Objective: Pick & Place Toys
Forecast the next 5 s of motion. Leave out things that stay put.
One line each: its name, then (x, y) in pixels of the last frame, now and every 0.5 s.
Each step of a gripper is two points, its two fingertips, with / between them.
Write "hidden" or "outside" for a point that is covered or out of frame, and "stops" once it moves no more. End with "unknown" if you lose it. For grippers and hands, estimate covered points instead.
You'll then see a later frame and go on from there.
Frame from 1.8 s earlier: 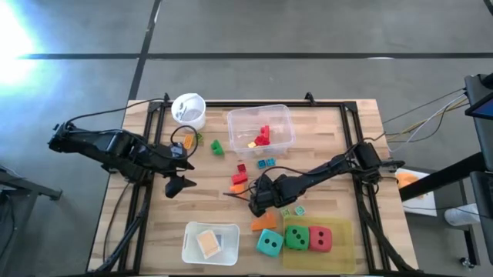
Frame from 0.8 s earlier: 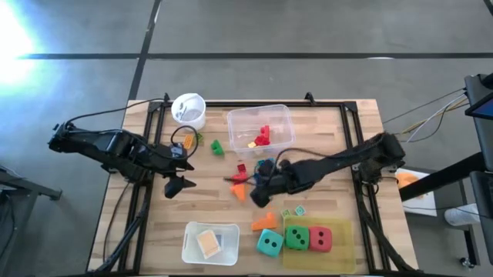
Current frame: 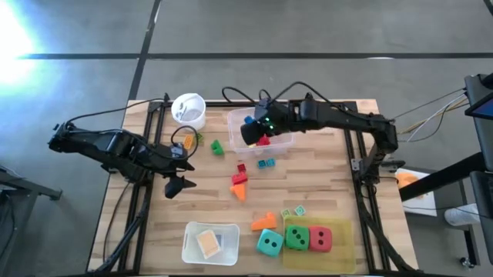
blue toy brick: (250, 121) hidden hidden hidden hidden hidden hidden hidden (257, 144) stops
robot's right gripper: (250, 130)/(255, 128) (245, 129)/(250, 128) (246, 131)/(251, 130) (252, 137)/(257, 136) (255, 143)/(260, 142) (256, 144)/(261, 143) (254, 144)/(262, 143) (251, 145)/(266, 142) (249, 143)/(265, 138) (264, 175)/(281, 166) (278, 209)/(295, 202)

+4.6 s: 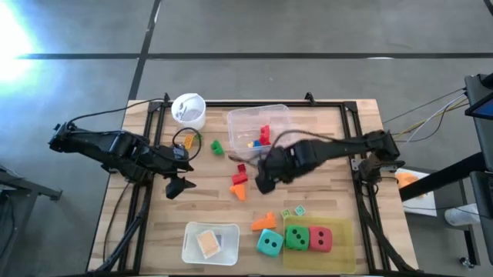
robot's right gripper: (268, 184)/(286, 176) (276, 213)/(293, 205) (276, 218)/(291, 208) (278, 220)/(292, 210) (281, 217)/(290, 212) (283, 215)/(288, 213) (278, 215)/(283, 212) (275, 205)/(280, 202) (274, 184)/(279, 182) (270, 153)/(276, 151) (257, 128)/(262, 127)

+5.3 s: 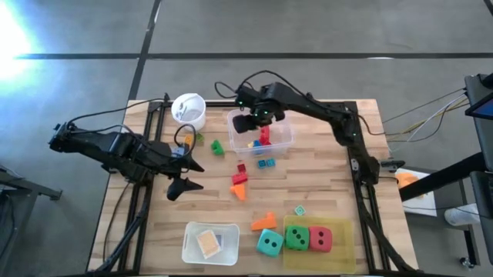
light green toy brick: hidden hidden hidden (261, 138) (261, 138) (258, 138) (255, 137) (251, 136) stops
robot's right gripper: (252, 127)/(257, 126) (249, 132)/(254, 130) (256, 137)/(261, 135) (258, 137)/(263, 135) (258, 138)/(263, 136) (258, 138)/(263, 135) (253, 139)/(267, 133) (252, 141)/(265, 133) (261, 179)/(271, 165) (265, 224)/(274, 206) (263, 247)/(271, 228)

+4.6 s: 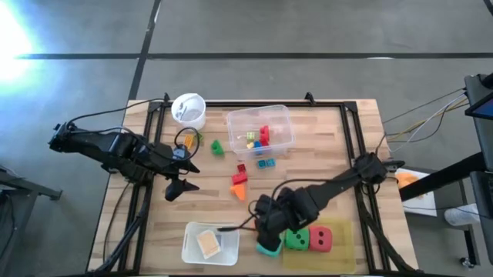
robot's right gripper: (265, 229)/(274, 212) (264, 247)/(271, 228) (268, 251)/(277, 230) (269, 251)/(276, 229) (264, 257)/(271, 236) (264, 253)/(271, 231) (261, 257)/(269, 235) (268, 254)/(276, 233) (267, 252)/(275, 232) (265, 257)/(273, 236) (267, 259)/(274, 241)

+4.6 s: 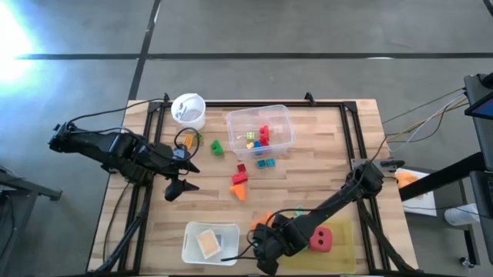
large teal die: hidden hidden (263, 255) (264, 252) (266, 247) (280, 236) (306, 237) (335, 241) (343, 245) (344, 247) (344, 249)
robot's right gripper: (265, 257)/(273, 236) (267, 259)/(273, 244) (267, 255)/(268, 252) (264, 250)/(265, 248) (268, 242)/(268, 242) (284, 231)/(284, 231) (311, 233)/(311, 233) (342, 235)/(342, 235) (348, 238)/(348, 238) stops

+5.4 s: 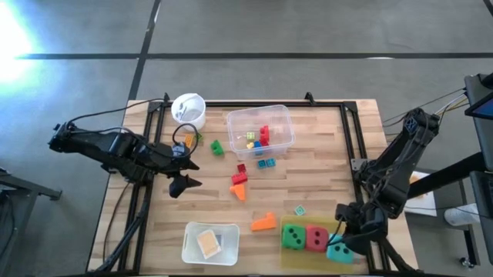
large teal die: (340, 249) (337, 248) (337, 248) (337, 248) (337, 248) (337, 248) (337, 247) (337, 243) (337, 240) stops
robot's right gripper: (343, 241)/(343, 241) (339, 238)/(339, 238) (340, 239)/(340, 238) (339, 243)/(342, 236) (344, 239)/(347, 232) (340, 251)/(340, 251) (338, 251)/(338, 250) (337, 253)/(337, 253) (336, 242)/(336, 242) (333, 234)/(333, 233) (333, 231)/(333, 231)

